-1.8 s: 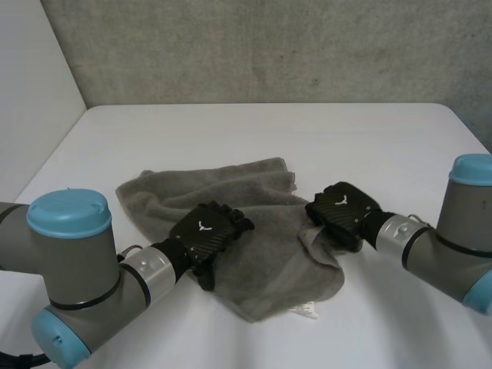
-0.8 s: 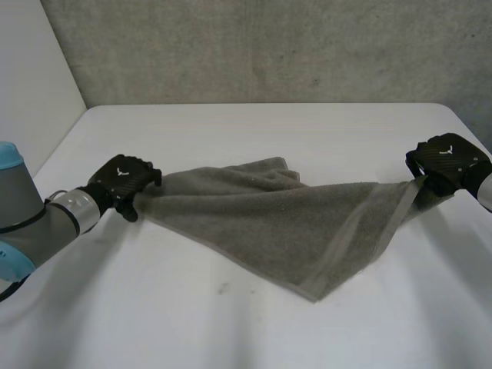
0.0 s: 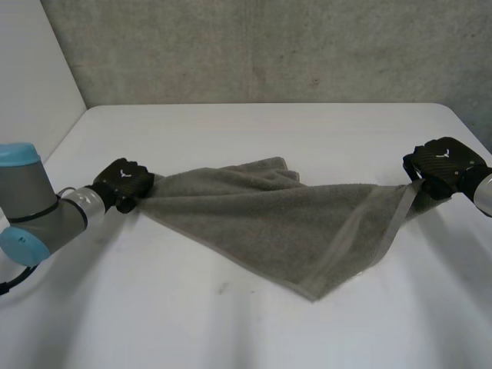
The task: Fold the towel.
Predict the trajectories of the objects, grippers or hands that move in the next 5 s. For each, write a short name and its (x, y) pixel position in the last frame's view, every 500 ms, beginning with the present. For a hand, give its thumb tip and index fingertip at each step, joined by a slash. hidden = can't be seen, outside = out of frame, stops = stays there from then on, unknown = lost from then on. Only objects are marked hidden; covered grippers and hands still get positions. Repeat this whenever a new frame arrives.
gray towel: (284, 218) (284, 209) (286, 221) (265, 234) (265, 234) (257, 230) (249, 226) (250, 213) (283, 166) (316, 119) (334, 116)
left hand: (129, 208)/(145, 194) (110, 155)/(122, 143) (117, 182)/(128, 172) (142, 215)/(153, 205) (140, 211)/(150, 201) (134, 206)/(145, 195) (128, 201)/(139, 190) (123, 198)/(135, 185) outside outside (159, 179)/(174, 125)
right hand: (428, 188)/(415, 179) (446, 166)/(427, 157) (447, 138)/(427, 129) (412, 149)/(394, 100) (374, 256)/(340, 193) (382, 234)/(354, 186) (391, 212)/(368, 178) (397, 194)/(379, 172) outside outside (388, 52)/(369, 31)

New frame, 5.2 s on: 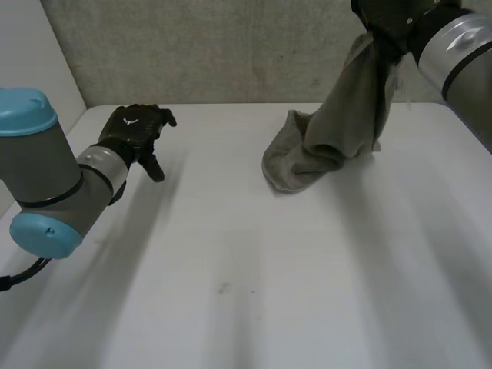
gray towel: (337, 127) (354, 135) (369, 161) (311, 146) (273, 246) (265, 266) (263, 269) (267, 269) (256, 272) (261, 129) (247, 151)
left hand: (159, 179)/(174, 125) (231, 148)/(254, 86) (306, 211)/(321, 174) (181, 115)/(191, 95) (209, 286)/(234, 250) (176, 253)/(204, 207) (168, 273)/(194, 235) (163, 244)/(183, 220) (132, 242)/(150, 227) (114, 114)/(126, 102) (134, 160)/(144, 147)
right hand: (388, 52)/(369, 31) (404, 38)/(384, 8) (402, 73)/(369, 35) (411, 81)/(391, 52) (387, 178)/(367, 157) (380, 214)/(360, 194) (379, 225)/(360, 204) (378, 227)/(361, 206) (378, 236)/(359, 219) outside (351, 182)/(335, 154)

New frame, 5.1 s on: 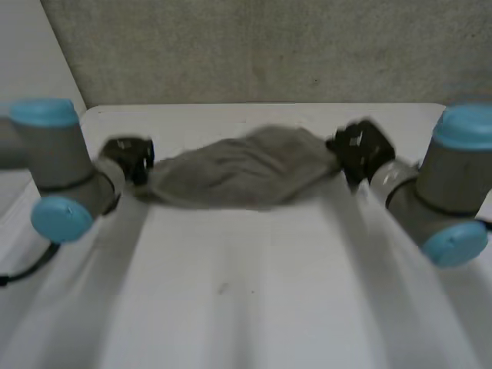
gray towel: (242, 169) (242, 181) (238, 184) (242, 186) (262, 204) (284, 258) (284, 260) (284, 260) (284, 254) (281, 225) (261, 192)
left hand: (140, 182)/(149, 169) (132, 211)/(142, 199) (138, 231)/(149, 213) (129, 227)/(141, 215) (79, 201)/(93, 191) (68, 242)/(82, 236) (159, 339)/(205, 295) (159, 352)/(207, 303) (152, 336)/(193, 295) (107, 248)/(133, 220) (55, 150)/(73, 129)
right hand: (351, 182)/(335, 154) (357, 214)/(339, 192) (357, 224)/(338, 201) (371, 219)/(352, 195) (439, 196)/(417, 171) (473, 214)/(447, 195) (442, 238)/(418, 218) (434, 249)/(412, 229) (440, 239)/(417, 218) (478, 179)/(455, 159) (490, 104)/(480, 81)

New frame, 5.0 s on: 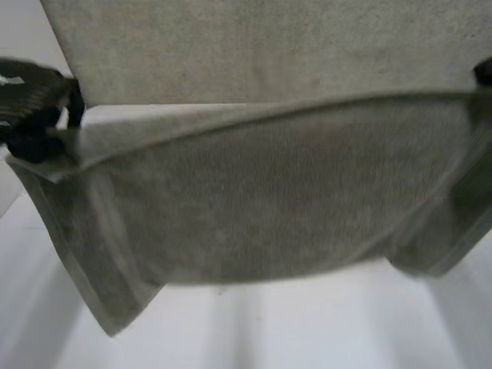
gray towel: (261, 192) (273, 177) (273, 62) (261, 177) (281, 224) (281, 225) (279, 225) (277, 224) (298, 227) (334, 233) (287, 234)
left hand: (55, 150)/(73, 129) (127, 104)/(138, 92) (132, 90)/(138, 65) (135, 210)/(146, 195) (111, 252)/(129, 236) (137, 228)/(150, 211) (142, 238)/(164, 201) (146, 249)/(177, 190) (148, 255)/(182, 188) stops
right hand: (490, 104)/(480, 81) (433, 65)/(414, 45) (424, 68)/(403, 42) (404, 195)/(384, 176) (480, 208)/(457, 191) (411, 184)/(395, 169) (422, 206)/(401, 182) (434, 228)/(407, 195) (458, 215)/(435, 184) (490, 178)/(478, 158) (257, 257)/(236, 233)

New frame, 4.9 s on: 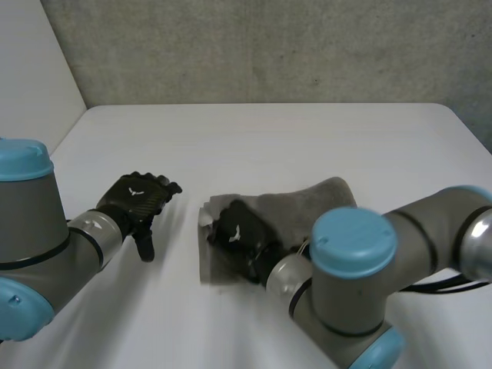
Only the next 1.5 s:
gray towel: (288, 234) (286, 234) (292, 236) (259, 248)
left hand: (148, 258)/(181, 191) (151, 259)/(184, 191) (152, 266)/(186, 198) (162, 233)/(188, 158)
right hand: (231, 258)/(211, 239) (364, 255)/(334, 209) (375, 258)/(355, 229) (239, 285)/(219, 266)

